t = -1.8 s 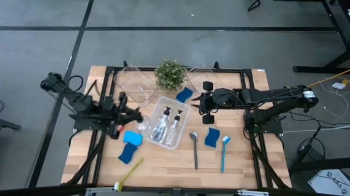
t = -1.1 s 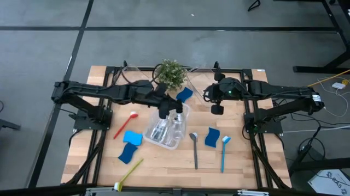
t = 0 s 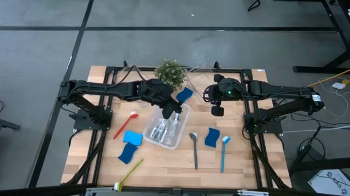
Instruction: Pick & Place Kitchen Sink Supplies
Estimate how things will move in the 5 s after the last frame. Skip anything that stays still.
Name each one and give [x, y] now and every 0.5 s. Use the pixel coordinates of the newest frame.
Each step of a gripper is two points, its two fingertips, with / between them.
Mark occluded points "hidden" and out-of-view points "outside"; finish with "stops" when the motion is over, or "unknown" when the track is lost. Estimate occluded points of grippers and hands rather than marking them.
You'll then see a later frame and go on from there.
robot's left gripper: [180, 105]/[181, 108] [176, 110]/[177, 116] [174, 114]/[175, 119] [174, 115]/[175, 120] [174, 117]/[173, 125] [163, 116]/[160, 125] [146, 115]/[142, 123] [139, 113]/[135, 122] [137, 115]/[133, 123] [136, 111]/[133, 120] [138, 117]/[134, 125]
robot's right gripper: [203, 97]/[204, 93] [204, 97]/[204, 93] [204, 101]/[205, 97] [203, 100]/[204, 96] [203, 100]/[204, 96] [203, 100]/[204, 97] [202, 99]/[203, 96] [201, 99]/[202, 96] [197, 101]/[198, 98] [194, 103]/[195, 100] [194, 110]/[195, 107]

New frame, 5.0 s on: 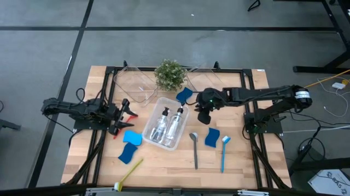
robot's left gripper: [138, 117]/[134, 125] [138, 118]/[135, 126] [140, 114]/[138, 122] [138, 98]/[139, 106] [136, 92]/[139, 99] stops
robot's right gripper: [194, 110]/[195, 107] [195, 117]/[195, 114] [198, 118]/[199, 115] [203, 119]/[204, 116] [205, 123]/[207, 120] [207, 132]/[209, 129] [206, 127]/[207, 123] [206, 122]/[205, 118] [204, 123]/[204, 120] [206, 122]/[207, 116] [211, 129]/[210, 122]

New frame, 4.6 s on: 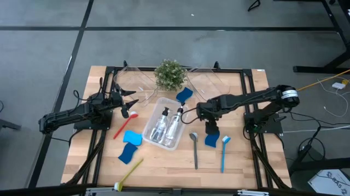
blue sponge: [212, 138] [212, 138] [212, 138] [213, 137] [215, 130] [217, 126] [216, 119] [212, 107] [209, 94] [208, 93] [210, 90]
robot's right gripper: [207, 124]/[207, 118] [211, 131]/[211, 123] [213, 136]/[212, 130] [215, 134]/[215, 133] [218, 126]/[218, 126] [221, 117]/[221, 117] [221, 115]/[221, 115] [218, 103]/[218, 103] [216, 91]/[216, 91] [215, 89]/[215, 89] [217, 87]/[218, 86]

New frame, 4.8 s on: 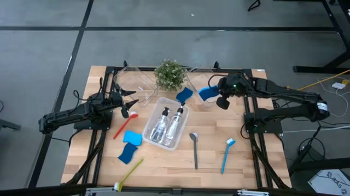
blue sponge: [209, 93] [212, 85] [211, 90] stops
robot's right gripper: [215, 89]/[215, 89] [218, 83]/[218, 83] [215, 88]/[215, 88] [214, 89]/[215, 88] [213, 89]/[216, 83] [212, 89]/[215, 82] [210, 88]/[213, 81] [204, 90]/[206, 83] [205, 108]/[204, 100] [215, 129]/[212, 121] [207, 132]/[206, 123]

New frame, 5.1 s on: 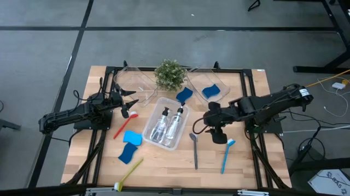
blue sponge: [211, 91] [213, 90] [215, 89] [218, 87] [221, 84] [221, 84] [221, 84] [222, 85] [223, 87] stops
clear plastic container: [208, 86] [209, 85] [211, 84] [214, 83] [218, 81] [218, 81] [218, 81] [218, 82] [220, 83] stops
robot's right gripper: [206, 132]/[205, 123] [200, 123]/[199, 115] [197, 115]/[198, 108] [202, 105]/[204, 98] [205, 100]/[207, 93] [194, 103]/[194, 96] [190, 104]/[189, 97] [187, 100]/[187, 94] [188, 98]/[188, 92] [189, 97]/[188, 94] [191, 99]/[191, 99]

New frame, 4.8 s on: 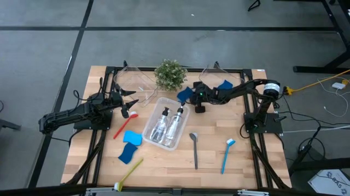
blue sponge: [185, 94] [189, 96] [195, 95] [205, 85] [215, 75] [219, 73] [219, 78] [217, 80] stops
robot's right gripper: [189, 97]/[189, 97] [194, 100]/[194, 100] [197, 99]/[197, 99] [205, 89]/[205, 89] [219, 78]/[219, 78] [224, 74]/[224, 74] [223, 77]/[223, 77] [220, 82]/[220, 82] [219, 81]/[218, 79] [220, 76]/[219, 71] [213, 78]/[215, 73]

